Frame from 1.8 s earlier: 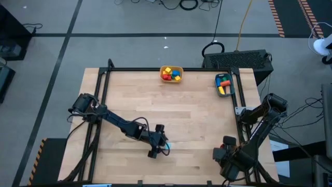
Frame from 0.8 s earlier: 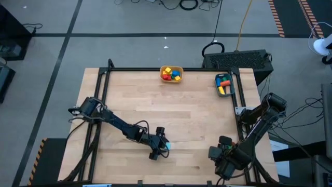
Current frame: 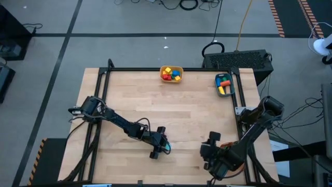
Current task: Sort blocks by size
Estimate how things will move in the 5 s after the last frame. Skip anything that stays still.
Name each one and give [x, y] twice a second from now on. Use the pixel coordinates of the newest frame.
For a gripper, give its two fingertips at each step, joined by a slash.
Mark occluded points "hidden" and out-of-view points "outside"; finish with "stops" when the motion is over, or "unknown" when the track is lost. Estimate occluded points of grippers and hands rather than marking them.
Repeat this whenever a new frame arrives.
light blue cube: [168, 146] [168, 146] [172, 143] [176, 144] [177, 145] [177, 145] [177, 146] [195, 149] [210, 152] hidden hidden
robot's left gripper: [169, 144]/[167, 150] [169, 144]/[168, 149] [173, 141]/[172, 147] [178, 143]/[177, 149] [180, 145]/[179, 150] [180, 145]/[179, 150] [180, 143]/[178, 151] [178, 141]/[176, 150] [175, 138]/[174, 147] [172, 136]/[172, 145] [170, 136]/[170, 146]
robot's right gripper: [201, 151]/[203, 144] [184, 154]/[184, 146] [183, 149]/[182, 142] [183, 149]/[182, 142] [179, 147]/[178, 141] [178, 146]/[178, 144] [178, 147]/[178, 145] [192, 147]/[192, 145] [214, 154]/[214, 152] [235, 158]/[235, 155] [238, 159]/[238, 157]

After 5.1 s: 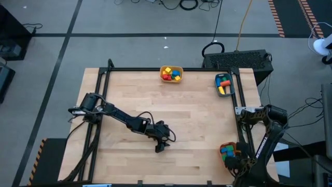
red cube: hidden hidden hidden hidden hidden hidden [166, 130] [173, 136] [174, 141] stops
robot's left gripper: [170, 136]/[170, 146] [170, 136]/[170, 145] [171, 135]/[171, 144] [162, 129]/[162, 139] [160, 124]/[159, 134] [162, 128]/[161, 133] [168, 127]/[168, 132] [175, 134]/[174, 139] [178, 141]/[176, 146] stops
robot's right gripper: [238, 159]/[239, 156] [234, 154]/[235, 149] [228, 151]/[230, 145] [221, 151]/[223, 145] [218, 152]/[220, 146] [217, 153]/[219, 146] [207, 154]/[209, 147] [195, 156]/[195, 149] [179, 146]/[178, 140] [178, 145]/[177, 139] [177, 144]/[176, 138]

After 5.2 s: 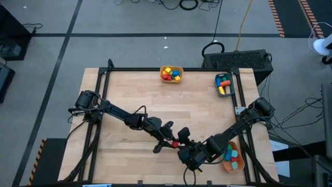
red cube: [175, 144] [175, 145] [175, 147] [180, 151] hidden hidden hidden [228, 146] stops
robot's left gripper: [178, 143]/[176, 148] [179, 143]/[177, 148] [179, 147]/[176, 152] [180, 146]/[174, 156] [178, 131]/[177, 142] [178, 131]/[177, 142] [178, 131]/[176, 143] [177, 128]/[176, 139] stops
robot's right gripper: [177, 146]/[175, 140] [177, 147]/[175, 141] [174, 147]/[173, 144] [178, 151]/[177, 148] [204, 151]/[203, 148] [221, 153]/[221, 150] [228, 150]/[229, 147] [228, 148]/[230, 143] [233, 145]/[236, 140] [238, 144]/[240, 141] [245, 157]/[245, 157]

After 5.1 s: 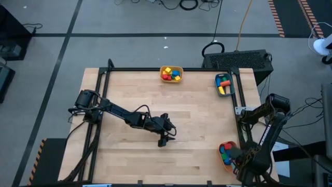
robot's left gripper: [176, 128]/[175, 139] [176, 128]/[175, 139] [176, 128]/[175, 139] [176, 128]/[175, 139] [176, 124]/[176, 135] [176, 117]/[176, 128] [176, 108]/[176, 117] [174, 101]/[174, 111] [173, 98]/[174, 108] [169, 86]/[171, 95] [171, 89]/[172, 96]
robot's right gripper: [244, 158]/[244, 158] [239, 166]/[239, 166] [225, 163]/[225, 163] [215, 155]/[215, 155] [210, 119]/[210, 119] [211, 96]/[211, 96] [221, 102]/[221, 102] [222, 98]/[222, 98] [219, 93]/[219, 93] [204, 93]/[204, 93] [195, 90]/[195, 90]

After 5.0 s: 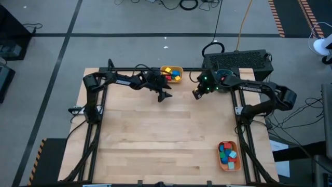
robot's left gripper: [171, 89]/[172, 96] [174, 92]/[175, 96] [177, 95]/[177, 95] [165, 97]/[165, 97] [151, 96]/[151, 96] [141, 98]/[141, 98] [136, 98]/[136, 99] [135, 99]/[135, 100] [134, 101]/[134, 101] [132, 103]/[132, 103] [131, 101]/[131, 101]
robot's right gripper: [195, 90]/[195, 90] [193, 97]/[193, 97] [188, 102]/[188, 102] [188, 112]/[188, 112] [195, 114]/[195, 114] [202, 114]/[202, 114] [207, 109]/[207, 109] [208, 110]/[208, 110] [206, 110]/[206, 110] stops

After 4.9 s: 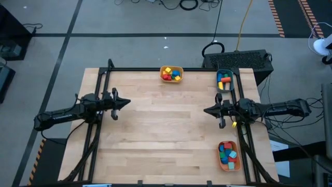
robot's left gripper: [131, 102]/[131, 102] [131, 106]/[131, 106] [131, 112]/[131, 112] [131, 110]/[131, 110] [132, 111]/[132, 111] [131, 108]/[131, 108] stops

